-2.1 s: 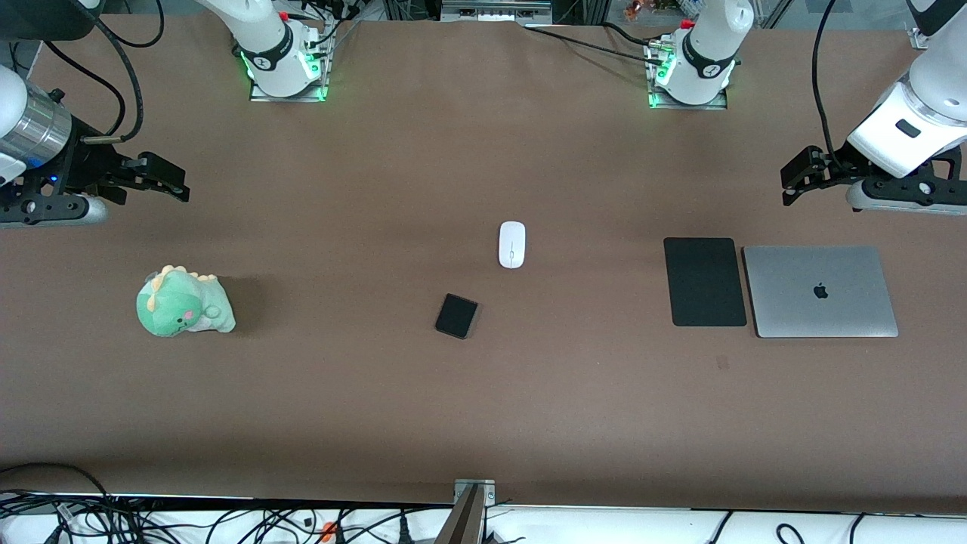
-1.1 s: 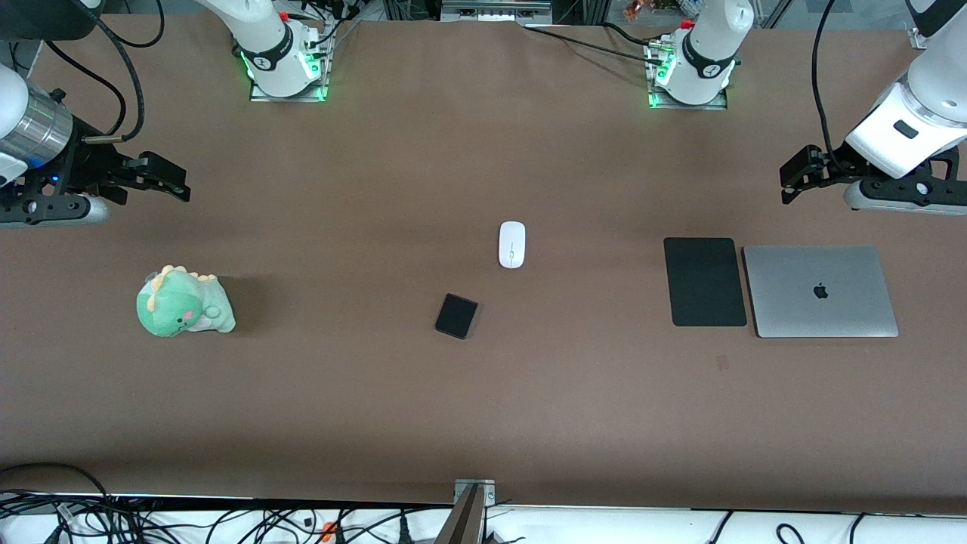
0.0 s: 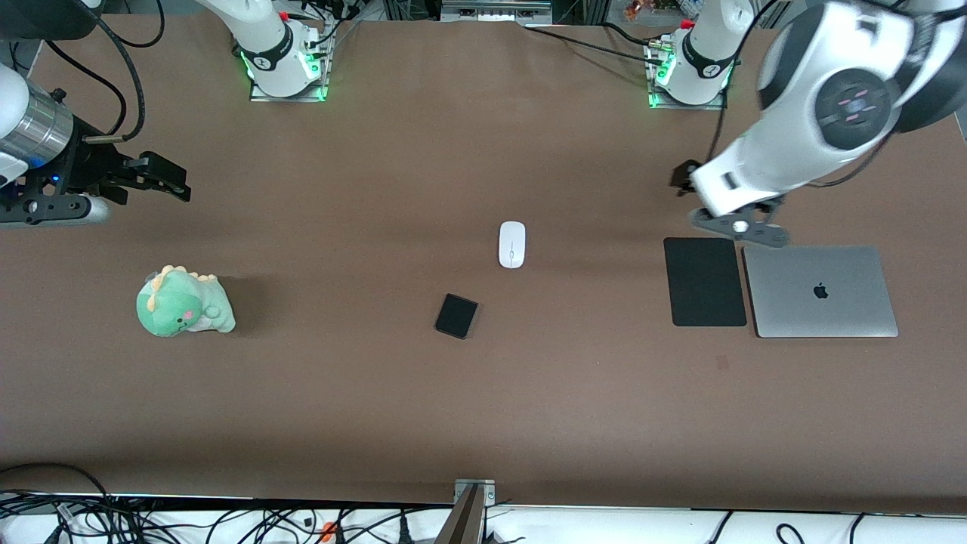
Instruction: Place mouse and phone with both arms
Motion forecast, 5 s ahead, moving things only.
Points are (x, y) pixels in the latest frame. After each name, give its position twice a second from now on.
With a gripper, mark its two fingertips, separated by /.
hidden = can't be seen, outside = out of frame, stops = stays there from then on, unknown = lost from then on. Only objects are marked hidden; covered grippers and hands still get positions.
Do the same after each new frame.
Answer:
white computer mouse: (512, 245) (512, 245) (512, 245) hidden hidden hidden hidden (740, 284) (727, 288) (717, 289) (712, 289)
robot's left gripper: (679, 191)/(731, 205) (563, 212)/(608, 225) (494, 231)/(534, 238) (491, 245)/(529, 249) (495, 245)/(521, 249) (509, 241)/(535, 243) (618, 249)/(650, 251) (715, 283)/(745, 287) (713, 292)/(740, 298) (697, 289)/(722, 295) (696, 288)/(736, 296)
robot's right gripper: (129, 199)/(186, 196) (130, 199)/(187, 196) (130, 199)/(187, 196) (130, 199)/(187, 196) (134, 200)/(191, 197) (166, 217)/(221, 214) (258, 264)/(305, 266) (356, 293)/(398, 303) (424, 299)/(460, 312) (434, 307)/(470, 319) (439, 305)/(474, 316)

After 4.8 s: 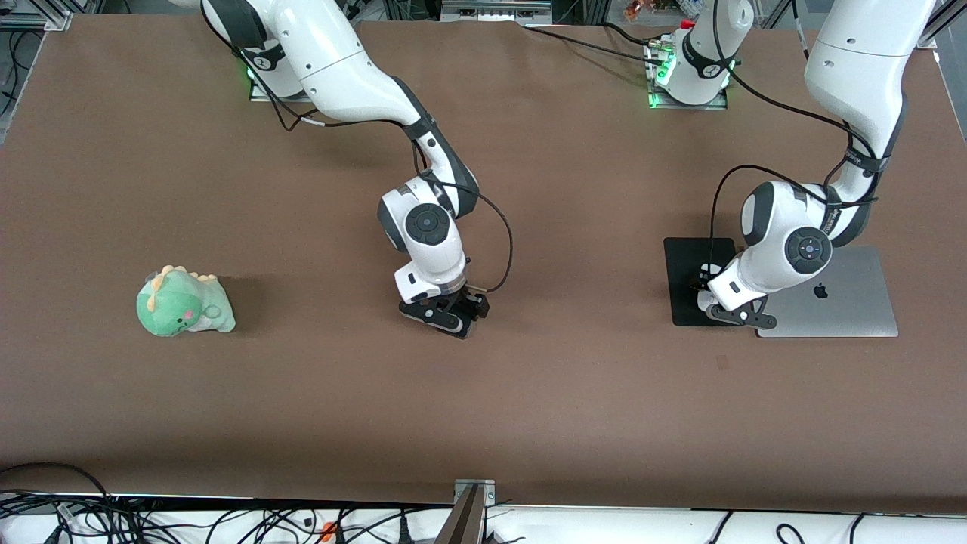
black folded phone: (456, 316) (454, 316) (439, 319) (373, 323) (310, 322) (291, 318) stops
robot's left gripper: (694, 288)/(728, 295) (717, 271)/(761, 281) (749, 236)/(803, 250) (790, 231)/(855, 241) (799, 216)/(860, 220) (797, 213)/(858, 218) (794, 209)/(855, 214) (778, 196)/(840, 203) stops
robot's right gripper: (439, 304)/(474, 316) (442, 307)/(472, 316) (425, 312)/(456, 321) (352, 323)/(387, 327) (291, 319)/(326, 318) (275, 307)/(308, 308) (264, 308)/(296, 310) (260, 311)/(300, 313) (239, 299)/(284, 300) (192, 256)/(244, 256) (135, 206)/(191, 205)

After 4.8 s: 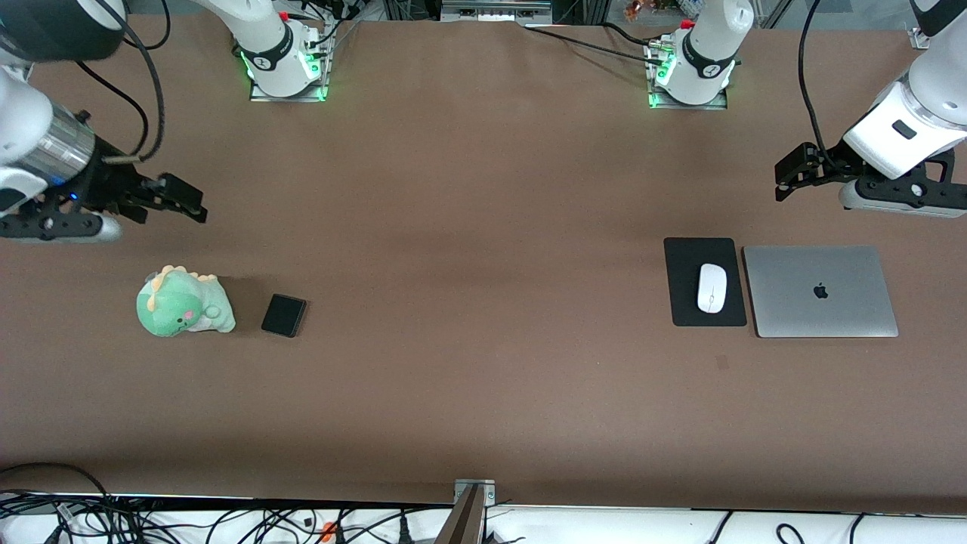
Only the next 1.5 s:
robot's right gripper: (149, 219)/(203, 218) (129, 200)/(186, 198) stops

